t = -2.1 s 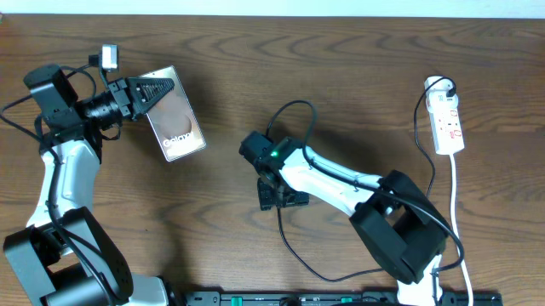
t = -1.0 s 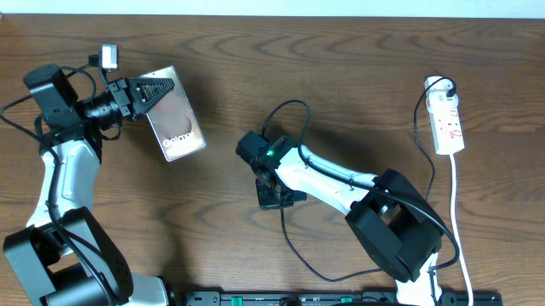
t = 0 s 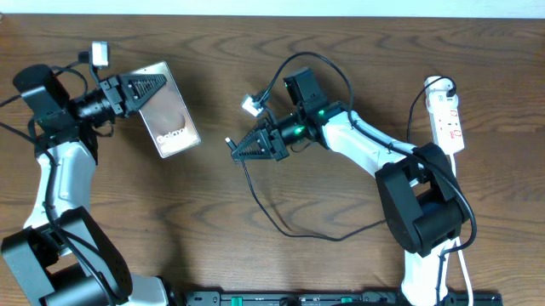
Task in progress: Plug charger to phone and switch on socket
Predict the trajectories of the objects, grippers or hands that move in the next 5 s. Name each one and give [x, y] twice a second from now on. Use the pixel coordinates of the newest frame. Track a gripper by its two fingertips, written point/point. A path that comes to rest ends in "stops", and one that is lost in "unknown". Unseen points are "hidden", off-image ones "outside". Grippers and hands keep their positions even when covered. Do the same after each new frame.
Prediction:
Galaxy smartphone: [166, 110] [178, 90] [184, 82] [185, 80] [187, 80] [187, 80] [192, 81] [192, 81] [191, 80] [188, 79] [193, 80]
black charging cable: [366, 228] [356, 221] [352, 217] stops
robot's left gripper: [163, 78]/[163, 78] [174, 59]/[174, 58] [177, 50]/[177, 49] [177, 50]/[177, 49] [179, 50]/[180, 49] [181, 50]/[181, 50] [187, 51]/[187, 50] [187, 51]/[187, 50] [186, 50]/[186, 49] [180, 49]/[181, 48] [187, 50]/[187, 49]
robot's right gripper: [233, 154]/[233, 154] [226, 148]/[226, 148] [221, 145]/[221, 145] [220, 145]/[220, 145] [218, 141]/[218, 141] [218, 141]/[218, 141] [218, 141]/[218, 141] [218, 141]/[218, 141] [220, 138]/[220, 138] stops

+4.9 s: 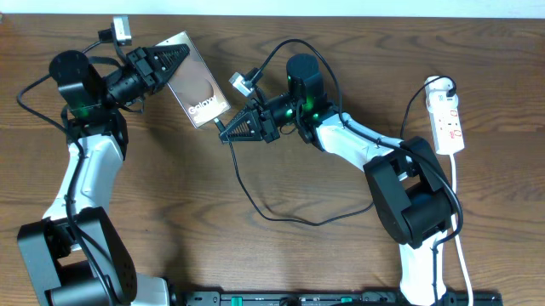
Galaxy smartphone: [192, 80] [194, 80] [195, 81] [196, 81] [197, 82] stops
robot's left gripper: [187, 50]/[187, 49] [187, 50]/[187, 49] [188, 50]/[188, 49] [191, 51]/[192, 51] [193, 53]/[193, 52] [196, 53]/[196, 52] [199, 57]/[199, 56] [202, 60]/[202, 60] [202, 58]/[202, 57] [200, 55]/[201, 55] [199, 53]/[199, 53]

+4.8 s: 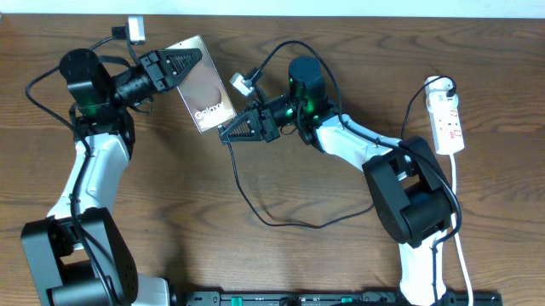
Galaxy smartphone: [201, 84] [199, 82] [197, 79] [197, 79] [194, 87] [191, 106] [189, 125] [186, 145] [193, 157] [199, 169] [199, 172]
black charging cable: [348, 216] [348, 215] [347, 213] [347, 213] [344, 213] [348, 217] [352, 221] [356, 224] [357, 233] [359, 241] [359, 243]
robot's left gripper: [200, 54]/[200, 54] [198, 52]/[198, 52] [196, 50]/[196, 49] [196, 49]/[196, 49] [196, 58]/[196, 57] [158, 64]/[158, 64] [157, 74]/[157, 74] [183, 118]/[183, 118] [195, 137]/[195, 136] [191, 151]/[192, 150] [191, 151]/[192, 150]
robot's right gripper: [223, 137]/[223, 137] [221, 133]/[221, 133] [220, 130]/[220, 130] [219, 129]/[219, 129] [217, 121]/[215, 111] [228, 104]/[233, 105] [271, 85]/[293, 96] [296, 82]/[328, 88] [298, 87]/[331, 93] stops

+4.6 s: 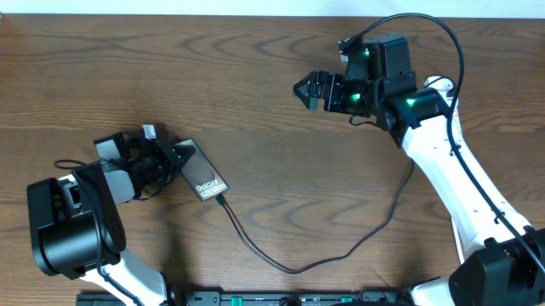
Galaxy smartphone: [200, 171] [199, 172] [198, 174] [198, 175] [196, 177] [195, 178] [194, 180] [193, 181] [194, 182] [196, 183] [198, 184]
robot's left gripper: [191, 151]/[192, 150] [191, 152]/[193, 149] [190, 153]/[197, 137] [190, 155]/[198, 136] [188, 158]/[197, 137] [185, 161]/[196, 139] [184, 163]/[195, 140] [181, 166]/[194, 142] [179, 172]/[192, 146] [178, 176]/[191, 150] [178, 182]/[192, 155]

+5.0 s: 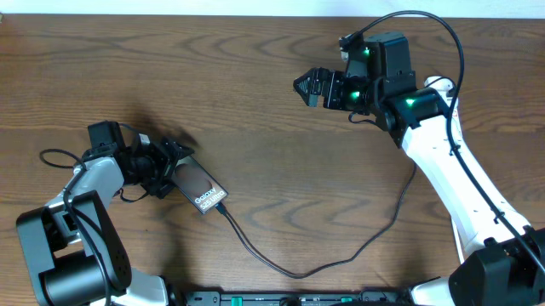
robot's left gripper: [178, 182]/[192, 155] [179, 190]/[192, 162] [179, 190]/[192, 161] [171, 201]/[186, 171] [145, 198]/[169, 171] [139, 130]/[167, 112] [169, 109]/[206, 102] [164, 108]/[202, 101] stops
robot's right gripper: [296, 84]/[329, 90] [296, 84]/[329, 90] [296, 84]/[329, 90] [296, 84]/[329, 90] [296, 85]/[330, 90] [297, 86]/[331, 91] [370, 49]/[399, 63] [497, 68]/[528, 90] [465, 102]/[492, 117] [435, 109]/[459, 118] [438, 103]/[462, 111]

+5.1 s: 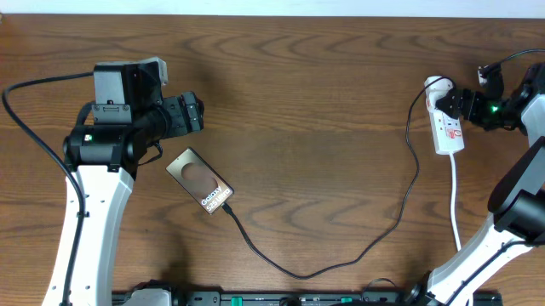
robot's left gripper: [164, 112]/[202, 105] [164, 112]/[202, 105] [164, 112]/[202, 106] [164, 113]/[202, 107] [164, 114]/[202, 107] [165, 114]/[202, 107] [164, 114]/[202, 107] [165, 114]/[202, 107] [165, 114]/[202, 107] [156, 115]/[196, 108] [130, 130]/[177, 134]
robot's right gripper: [438, 103]/[462, 111] [431, 100]/[455, 107] [430, 100]/[454, 109] [429, 99]/[453, 109] [429, 101]/[451, 111] [428, 101]/[451, 120] [471, 120]/[504, 145] [469, 113]/[502, 141] stops

